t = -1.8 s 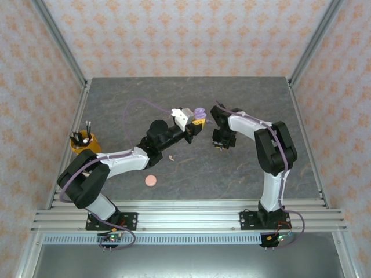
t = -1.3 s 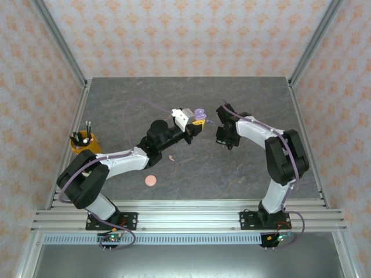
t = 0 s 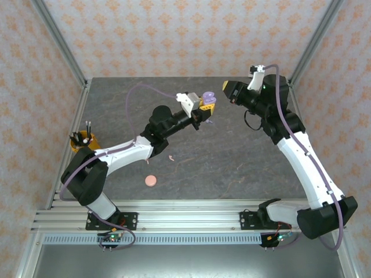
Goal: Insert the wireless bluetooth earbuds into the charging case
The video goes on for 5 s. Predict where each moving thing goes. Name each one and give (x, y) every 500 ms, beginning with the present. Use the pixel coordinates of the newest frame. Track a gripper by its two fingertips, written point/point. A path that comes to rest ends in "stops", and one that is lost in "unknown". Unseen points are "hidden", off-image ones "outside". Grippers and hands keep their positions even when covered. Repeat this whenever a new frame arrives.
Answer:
purple charging case: (209, 99) (212, 93) (212, 91) (212, 90) (212, 90) (212, 90) (212, 89) (211, 89) (199, 96) (191, 100) (184, 103)
first purple earbud: hidden hidden hidden hidden hidden (215, 88) (216, 88) (216, 89) (204, 96) (195, 100) (188, 102)
robot's left gripper: (210, 101)/(213, 104) (214, 95)/(217, 98) (215, 92)/(217, 95) (215, 92)/(218, 95) (215, 93)/(217, 96) (215, 93)/(217, 96) (214, 91)/(217, 95) (213, 90)/(216, 94) (203, 101)/(206, 104) (189, 103)/(192, 105) (183, 104)/(186, 107)
robot's right gripper: (225, 84)/(228, 85) (221, 82)/(224, 82) (219, 85)/(221, 85) (215, 87)/(218, 88) (216, 88)/(218, 88) (216, 89)/(218, 89) (217, 94)/(219, 94) (217, 95)/(220, 95) (227, 96)/(236, 101) (213, 110)/(221, 115) (204, 113)/(212, 117)

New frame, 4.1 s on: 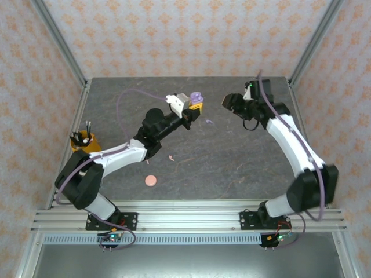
purple charging case: (196, 98) (189, 101) (183, 103) (180, 104) (180, 104) (180, 104) (180, 105) (181, 105) (182, 106) (182, 107) (188, 105)
first purple earbud: (201, 98) (194, 101) (187, 103) (184, 104) (184, 104) (184, 104) (184, 104) (185, 105) (185, 106) (186, 106) (192, 105)
robot's left gripper: (198, 101)/(201, 104) (186, 103)/(190, 106) (183, 105)/(186, 108) (182, 106)/(185, 109) (182, 106)/(185, 109) (182, 106)/(185, 109) (182, 107)/(185, 110) (182, 107)/(185, 110) (182, 107)/(186, 110) (183, 108)/(186, 110) (188, 107)/(192, 110)
robot's right gripper: (225, 103)/(234, 108) (209, 107)/(217, 112) (203, 114)/(211, 118) (201, 123)/(209, 127) (205, 113)/(213, 117) (205, 120)/(212, 123) (206, 121)/(211, 123) (207, 122)/(210, 123) (208, 127)/(211, 128) (213, 126)/(215, 126) (218, 104)/(221, 105)

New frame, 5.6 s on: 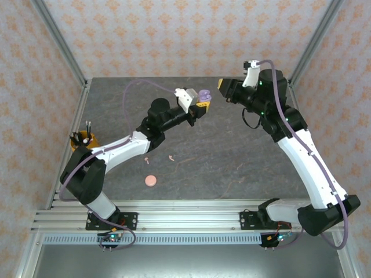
purple charging case: (205, 97) (212, 90) (214, 90) (214, 91) (214, 91) (214, 91) (213, 91) (213, 93) stops
first purple earbud: (208, 97) (216, 91) hidden hidden hidden hidden hidden hidden hidden hidden hidden
robot's left gripper: (206, 99)/(208, 102) (214, 92)/(216, 96) (217, 93)/(219, 97) (217, 93)/(219, 97) (217, 93)/(219, 97) (217, 93)/(219, 97) (216, 94)/(218, 98) (215, 97)/(217, 101) stops
robot's right gripper: (221, 82)/(224, 82) (218, 86)/(221, 86) (219, 88)/(222, 87) (219, 88)/(223, 87) (218, 88)/(221, 88) (217, 89)/(220, 88) (209, 91)/(212, 89) (206, 95)/(213, 92) (209, 88)/(220, 85) (216, 79)/(226, 79) (211, 96)/(220, 95)

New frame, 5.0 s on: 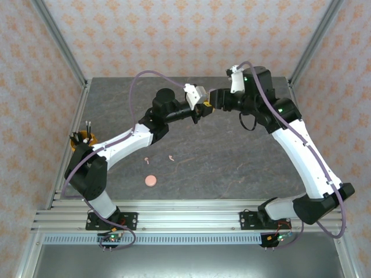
purple charging case: (212, 96) (211, 105) (209, 114) (207, 124) (208, 127) (208, 127) (209, 128) (210, 129) (213, 139) (220, 143) (218, 141)
first purple earbud: hidden hidden (213, 113) hidden hidden hidden hidden (213, 132) (214, 140) hidden hidden
second purple earbud: hidden hidden (207, 114) (205, 124) hidden hidden hidden (209, 129) (210, 137) hidden hidden
robot's left gripper: (215, 98)/(217, 102) (215, 100)/(217, 104) (210, 118)/(211, 121) (210, 128)/(212, 131) (211, 134)/(213, 136) (211, 133)/(213, 135) (212, 133)/(213, 136) (212, 133)/(214, 136) (216, 144)/(218, 144) (224, 146)/(226, 144) (222, 150)/(224, 147)
robot's right gripper: (211, 96)/(220, 95) (212, 101)/(221, 99) (227, 98)/(235, 99) (211, 126)/(217, 127) (208, 129)/(213, 130) (207, 128)/(212, 128) (215, 127)/(219, 127) (214, 127)/(220, 128) (225, 128)/(231, 130) (226, 127)/(233, 129) (228, 126)/(235, 129)

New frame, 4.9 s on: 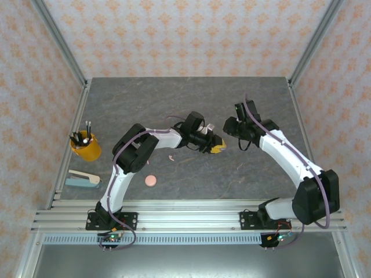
purple charging case: (221, 145) (208, 126) (197, 110) (192, 108) stops
robot's left gripper: (222, 149)/(224, 147) (214, 130)/(216, 129) (197, 115)/(200, 116) (193, 112)/(196, 113) stops
robot's right gripper: (228, 127)/(234, 129) (234, 121)/(242, 125) (220, 131)/(228, 134) (211, 132)/(219, 134) (203, 136)/(210, 137) (208, 132)/(216, 134) (211, 134)/(219, 136) (210, 140)/(218, 141) stops

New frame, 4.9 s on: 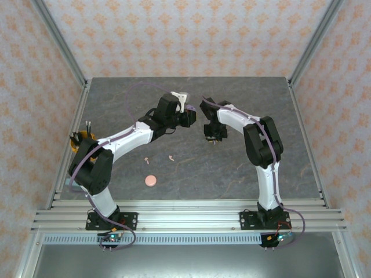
purple charging case: (190, 109) (191, 110) (190, 112) (190, 114) (190, 117) (197, 121) (210, 109) (217, 97) (218, 94) (217, 92) (218, 91)
first purple earbud: hidden hidden hidden hidden hidden (201, 122) (214, 110) (220, 98) hidden hidden hidden
second purple earbud: (214, 141) (216, 141) (218, 138) (218, 136) (218, 133) hidden (220, 91) (220, 87) stops
robot's left gripper: (192, 114)/(195, 115) (193, 115)/(196, 115) (192, 116)/(196, 117) (192, 118)/(195, 119) (193, 119)/(196, 120) (195, 124)/(198, 125) (212, 114)/(214, 116) (219, 100)/(221, 103) (219, 97)/(222, 100) (220, 93)/(222, 97) (221, 92)/(223, 96)
robot's right gripper: (213, 141)/(216, 141) (214, 141)/(216, 141) (217, 139)/(219, 139) (220, 128)/(222, 128) (219, 132)/(220, 133) (220, 113)/(222, 114) (221, 95)/(223, 96) (221, 88)/(223, 88) stops

